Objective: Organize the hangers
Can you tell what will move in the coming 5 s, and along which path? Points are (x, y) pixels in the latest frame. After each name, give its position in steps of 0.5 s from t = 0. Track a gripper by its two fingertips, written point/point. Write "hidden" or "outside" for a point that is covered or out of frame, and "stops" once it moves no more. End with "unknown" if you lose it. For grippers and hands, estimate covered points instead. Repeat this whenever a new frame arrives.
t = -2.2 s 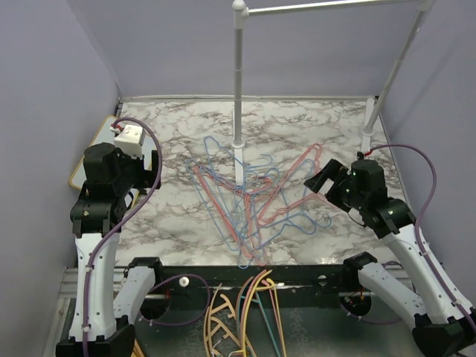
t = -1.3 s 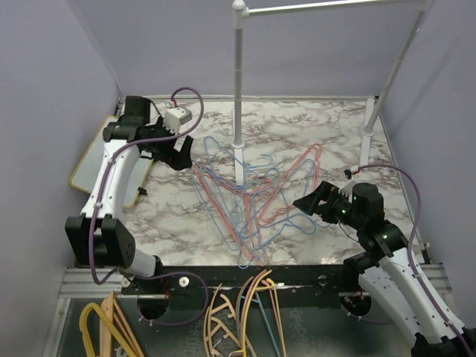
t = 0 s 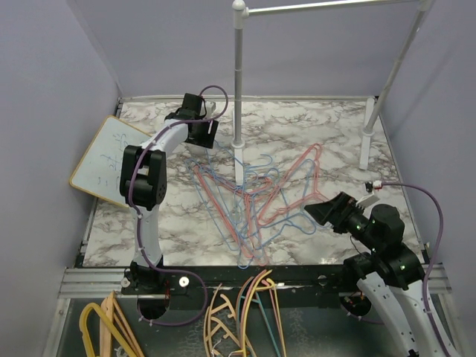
blue wire hanger: (231, 180) (227, 181) (212, 184) (218, 184) (221, 174) (222, 168) (220, 170) (220, 172) (222, 175) (237, 164) (269, 146)
robot's left gripper: (196, 143)/(212, 147) (202, 149)/(210, 151) (207, 154)/(208, 154) (198, 142)/(199, 142) (197, 141)/(198, 140) (194, 140)/(194, 139) (194, 139)/(194, 138) (193, 138)/(194, 138) (192, 146)/(192, 146) (188, 150)/(188, 149) (167, 138)/(186, 133)
robot's right gripper: (306, 206)/(322, 212) (306, 207)/(321, 213) (299, 212)/(313, 219) (287, 205)/(298, 206) (256, 218)/(265, 213) (243, 210)/(252, 203) (246, 211)/(257, 208) (242, 215)/(248, 215) (245, 216)/(246, 215) (250, 212)/(250, 212) (276, 191)/(276, 191)

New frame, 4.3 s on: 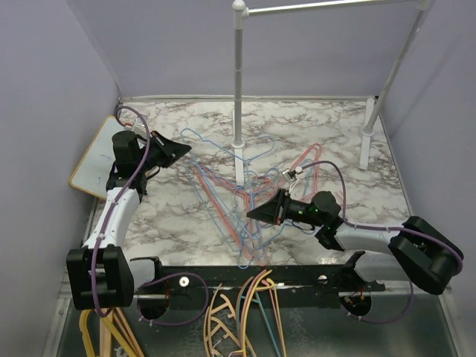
blue wire hanger: (224, 172) (257, 153) (289, 134) (317, 111) (324, 70) (325, 58) (352, 54) (359, 54) (365, 54) (368, 53) (368, 51)
robot's left gripper: (189, 147)/(190, 146) (175, 147)/(188, 141) (149, 129)/(174, 129) (146, 148)/(170, 153) (139, 154)/(164, 158) (141, 155)/(164, 157) (166, 149)/(186, 157) (205, 164)/(212, 178) (208, 155)/(213, 167) (187, 154)/(196, 164) (181, 170)/(195, 173)
robot's right gripper: (247, 213)/(248, 213) (259, 197)/(260, 197) (305, 196)/(306, 196) (317, 145)/(319, 145) (338, 99)/(339, 99) (341, 88)/(342, 88) (360, 85)/(362, 85) (355, 84)/(385, 88) (339, 150)/(368, 153) (331, 168)/(358, 171) (327, 171)/(353, 174)

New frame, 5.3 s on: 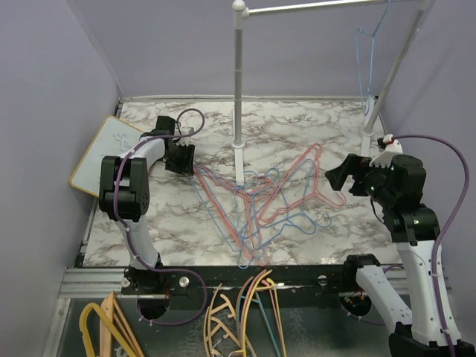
blue wire hanger: (219, 200) (217, 201) (216, 202) (217, 197) (223, 180) (229, 163) (233, 155) (244, 151) (283, 143) (321, 109) (332, 57)
robot's left gripper: (182, 173)/(193, 174) (190, 173)/(192, 173) (200, 173)/(200, 173) (195, 146)/(196, 146) (197, 127)/(197, 127) (196, 118)/(196, 117) (198, 111)/(198, 111) (194, 113)/(198, 111) (184, 129)/(200, 130) (199, 143)/(217, 155) (203, 148)/(217, 164)
robot's right gripper: (328, 172)/(353, 175) (325, 175)/(350, 178) (312, 189)/(332, 190) (302, 204)/(317, 205) (257, 216)/(267, 210) (249, 202)/(253, 197) (239, 213)/(239, 209) (244, 210)/(244, 209) (280, 192)/(281, 192) (312, 167)/(313, 167) (331, 101)/(333, 101)

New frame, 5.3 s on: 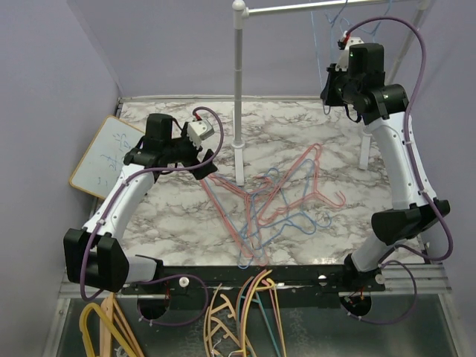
blue wire hanger: (326, 42) (336, 44) (343, 47) (345, 49) (350, 51) (350, 53) (348, 53) (349, 53) stops
blue wire hanger: (237, 205) (237, 205) (237, 205) (237, 205) (237, 205) (237, 205) (239, 204) (247, 203) (255, 202) (267, 188) (276, 175)
pink wire hanger: (234, 204) (234, 204) (234, 204) (234, 204) (234, 204) (234, 204) (234, 203) (238, 201) (242, 199) stops
pink wire hanger: (235, 208) (235, 208) (235, 208) (235, 208) (235, 208) (235, 208) (236, 207) (239, 205) (241, 203) stops
pink wire hanger: (231, 206) (231, 206) (231, 206) (231, 206) (231, 206) (231, 206) (232, 206) (236, 206) (241, 207) stops
robot's left gripper: (203, 149)/(217, 168) (201, 148)/(214, 168) (200, 148)/(212, 169) (210, 154)/(219, 177) (219, 158)/(222, 182) (226, 168)/(222, 188) (224, 174)/(223, 184) (222, 182)/(222, 182) (220, 188)/(220, 189) (227, 165)/(227, 166) (232, 151)/(233, 159)
robot's right gripper: (323, 95)/(324, 95) (328, 97)/(329, 97) (337, 100)/(338, 100) (329, 101)/(343, 105) (327, 138)/(350, 144) (326, 155)/(349, 161) (318, 173)/(339, 178) (314, 183)/(333, 187) (303, 196)/(318, 201) (286, 203)/(297, 204) (292, 201)/(293, 201)

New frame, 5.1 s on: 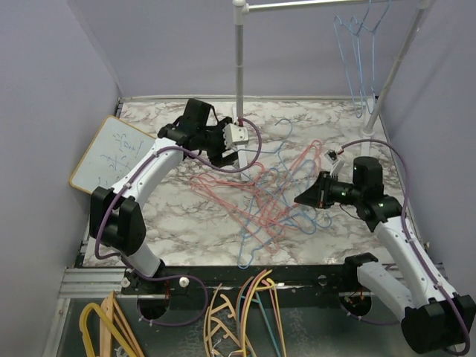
blue wire hanger: (277, 173) (309, 134) (332, 92) (329, 51) (319, 54) (329, 52) (334, 52) (332, 51) (325, 50) (330, 50) (323, 51)
pink wire hanger: (243, 199) (243, 199) (243, 199) (243, 199) (243, 199) (243, 199) (246, 196) (250, 193) (252, 189) (253, 183) (257, 179)
robot's left gripper: (230, 140)/(234, 163) (194, 119)/(207, 144) (183, 126)/(202, 145) (183, 139)/(201, 157) (192, 144)/(206, 162) (207, 166)/(216, 183) (213, 179)/(219, 192) (214, 185)/(216, 189) (213, 184)/(214, 185) (214, 178)/(215, 179) (221, 174)/(221, 175)
robot's right gripper: (295, 199)/(296, 199) (324, 184)/(325, 184) (340, 127)/(342, 127) (334, 92)/(336, 92) (325, 91)/(326, 91) (329, 92)/(337, 93) (333, 99)/(355, 100) (324, 128)/(343, 130) (301, 174)/(316, 176) (290, 188)/(300, 189) (287, 188)/(296, 189)

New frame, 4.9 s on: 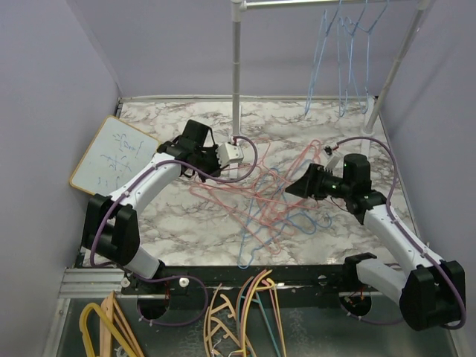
blue wire hanger: (320, 51) (327, 51) (324, 51) (331, 51) (332, 51) (328, 51) (330, 52) (329, 52) (326, 53) stops
pink wire hanger: (256, 180) (269, 171) (292, 154) (312, 119) (321, 75) (312, 51) (264, 59) (257, 63) (250, 58) (250, 58) (246, 46)
robot's left gripper: (220, 174)/(220, 175) (221, 158)/(228, 179) (196, 139)/(212, 157) (198, 149)/(214, 165) (197, 153)/(213, 169) (197, 153)/(213, 169) (197, 153)/(213, 169) (197, 153)/(212, 170) (209, 179)/(217, 200) (211, 177)/(220, 192) (223, 184)/(224, 185)
robot's right gripper: (287, 189)/(297, 190) (290, 189)/(290, 189) (315, 172)/(316, 172) (340, 134)/(342, 135) (335, 88)/(336, 88) (325, 66)/(327, 66) (280, 71)/(281, 71) (263, 77)/(267, 76) (274, 116)/(303, 111) (290, 137)/(318, 134) (287, 144)/(314, 141)

